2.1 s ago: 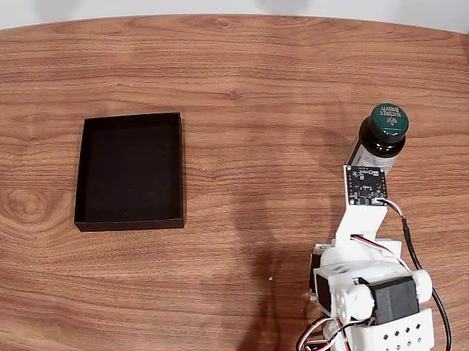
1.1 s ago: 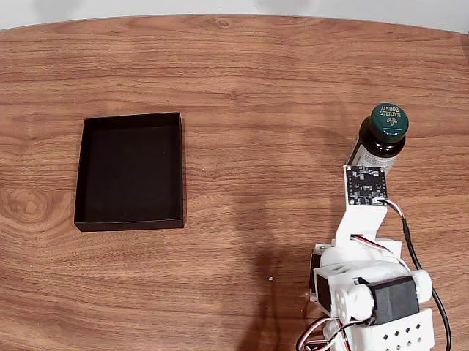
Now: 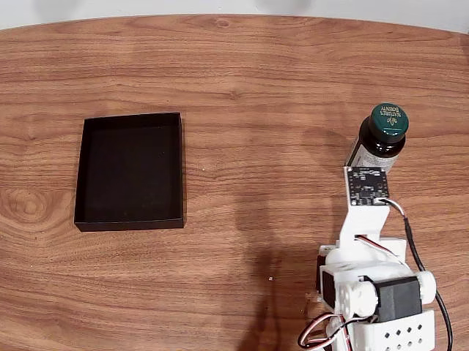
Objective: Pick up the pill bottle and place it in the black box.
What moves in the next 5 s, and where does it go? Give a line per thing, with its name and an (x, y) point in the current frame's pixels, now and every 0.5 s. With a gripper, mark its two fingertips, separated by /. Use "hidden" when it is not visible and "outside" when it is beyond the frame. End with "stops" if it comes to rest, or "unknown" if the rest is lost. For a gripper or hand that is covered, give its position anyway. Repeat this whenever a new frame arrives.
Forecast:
green-capped pill bottle: (377, 145) (377, 145) (377, 145) (377, 145) (377, 145) (378, 144) (379, 144) (379, 144) (380, 144) (377, 143) (372, 135)
gripper: (343, 171)/(343, 171) (351, 157)/(351, 170) (369, 115)/(365, 137) (400, 84)/(393, 107) (425, 86)/(416, 109) (437, 89)/(426, 116) (438, 89)/(422, 116) (442, 88)/(425, 114) (441, 79)/(426, 102) (429, 73)/(415, 95) (417, 64)/(408, 81)

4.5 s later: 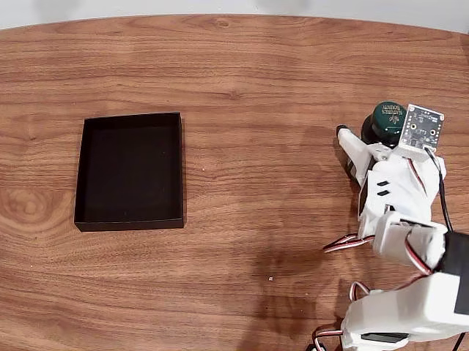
green-capped pill bottle: (377, 143) (372, 135) (365, 135) (341, 130) (303, 124) (246, 121) (193, 126) (148, 133) (142, 139) (147, 146) (150, 149)
gripper: (429, 73)/(415, 95) (417, 64)/(408, 81) (411, 63)/(403, 79) (376, 50)/(370, 67) (342, 39)/(333, 53) (262, 43)/(247, 60) (207, 38)/(191, 56) (158, 53)/(143, 69) (150, 68)/(140, 82) (160, 78)/(151, 90) (162, 85)/(154, 96)

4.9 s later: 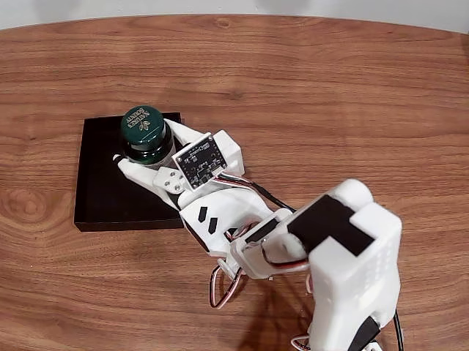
gripper: (161, 84)/(152, 96) (160, 89)/(152, 101) (160, 91)/(152, 101) (159, 92)/(150, 101) (162, 91)/(152, 103) (164, 102)/(154, 119) (169, 90)/(160, 109) (218, 65)/(207, 85) (255, 65)/(243, 84) (289, 68)/(283, 88) (320, 101)/(320, 111)

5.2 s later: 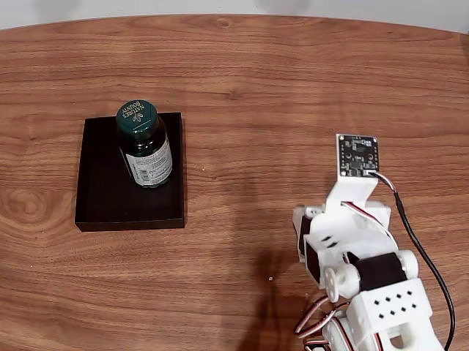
gripper: (318, 121)/(319, 127) (328, 142)/(329, 144) (327, 157)/(328, 159) (322, 165)/(324, 168) (318, 172)/(319, 175) stops

